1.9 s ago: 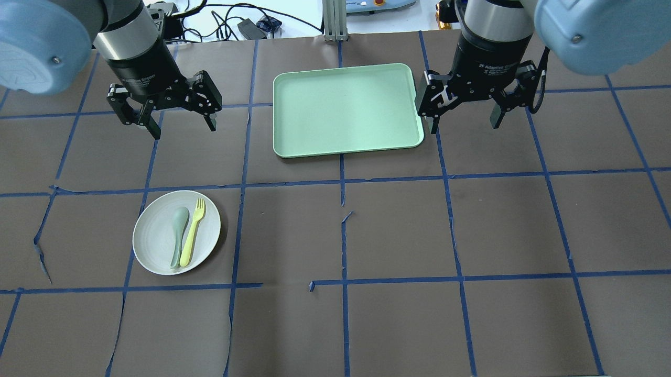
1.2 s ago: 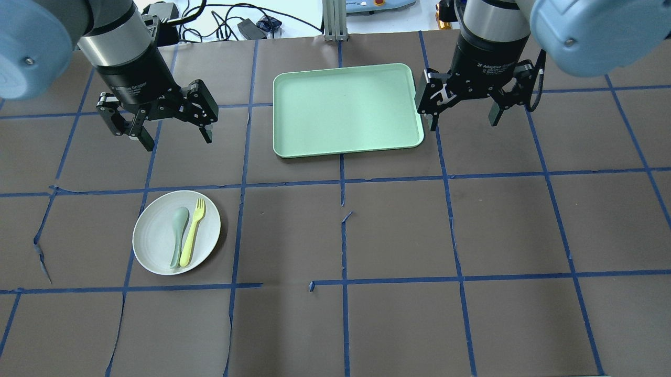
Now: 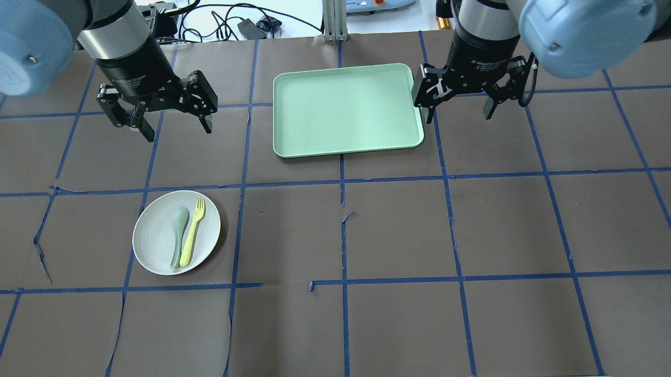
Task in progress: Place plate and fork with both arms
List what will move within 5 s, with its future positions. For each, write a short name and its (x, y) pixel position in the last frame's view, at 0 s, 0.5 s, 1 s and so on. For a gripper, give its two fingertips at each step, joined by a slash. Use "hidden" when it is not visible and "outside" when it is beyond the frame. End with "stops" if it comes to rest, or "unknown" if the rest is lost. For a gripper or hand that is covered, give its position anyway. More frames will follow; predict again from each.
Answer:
white round plate: (176, 232) (176, 232) (176, 232) (176, 232) (176, 232) (176, 232) (173, 223) (174, 192) (204, 149) (273, 100) (321, 93)
yellow plastic fork: (192, 232) (192, 232) (192, 232) (192, 232) (192, 232) (192, 232) (189, 221) (189, 191) (220, 148) (287, 99) (332, 91)
pale green spoon: (178, 235) (178, 235) (178, 235) (178, 235) (178, 235) (178, 234) (175, 227) (177, 197) (207, 155) (274, 105) (319, 98)
robot's left gripper: (155, 138)/(208, 130) (154, 140)/(205, 132) (106, 155)/(152, 148) (97, 199)/(136, 192) (122, 230)/(154, 225) (130, 235)/(155, 232) (135, 225)/(137, 225) (130, 202)/(132, 202) (161, 159)/(162, 159) (235, 113)/(237, 112) (284, 104)/(285, 104)
robot's right gripper: (430, 119)/(484, 115) (430, 119)/(484, 116) (429, 125)/(482, 121) (429, 136)/(480, 133) (429, 142)/(479, 139) stops

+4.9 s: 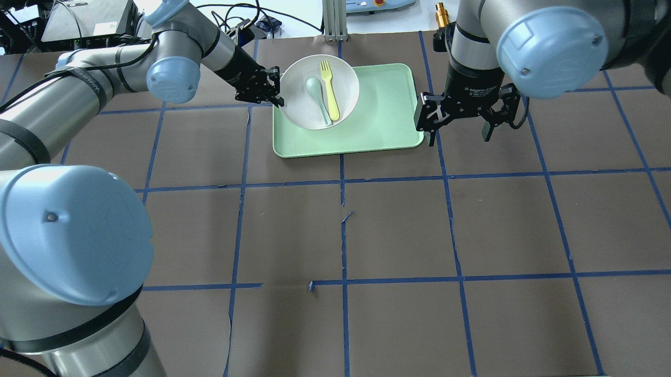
white round plate: (319, 92) (334, 99) (340, 105) (343, 110) stops
yellow plastic fork: (330, 90) (345, 98) (350, 105) (353, 110) stops
pale green spoon: (318, 97) (332, 105) (337, 111) stops
robot's left gripper: (280, 105)/(281, 105) (298, 109)/(300, 108) (304, 115)/(306, 115) (298, 116)/(314, 110) (247, 106)/(281, 100) (204, 120)/(244, 114) (179, 132)/(223, 129) (180, 138)/(224, 134) (185, 144)/(229, 140) (186, 150)/(230, 147) (186, 151)/(230, 148)
robot's right gripper: (433, 142)/(483, 138) (432, 144)/(482, 139) (432, 147)/(481, 143) (430, 143)/(479, 138) (417, 115)/(462, 113) (386, 99)/(425, 99) (365, 100)/(389, 98) (359, 112)/(377, 109) (355, 112)/(370, 110) (356, 114)/(367, 113) (353, 117)/(364, 115)

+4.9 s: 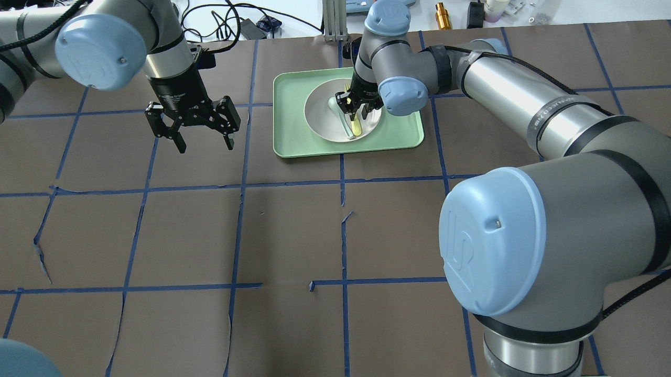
yellow plastic fork: (353, 110) (353, 110) (353, 109) (354, 106) (354, 97) (378, 87) (387, 93) (391, 103) stops
robot's left gripper: (186, 151)/(230, 148) (186, 151)/(230, 148) (186, 151)/(230, 148) (185, 151)/(229, 148) (184, 151)/(228, 148) (185, 151)/(229, 148) (186, 151)/(230, 148) (187, 154)/(231, 151) (186, 148)/(229, 145) (175, 132)/(221, 128) (174, 129)/(221, 125)
robot's right gripper: (353, 116)/(365, 115) (352, 119)/(363, 118) (353, 120)/(363, 119) (355, 118)/(363, 117) (354, 109)/(362, 108) (378, 96)/(386, 95) (387, 104)/(395, 104) (392, 113)/(400, 113) (395, 104)/(428, 102) (416, 94)/(461, 90) (421, 110)/(473, 104)

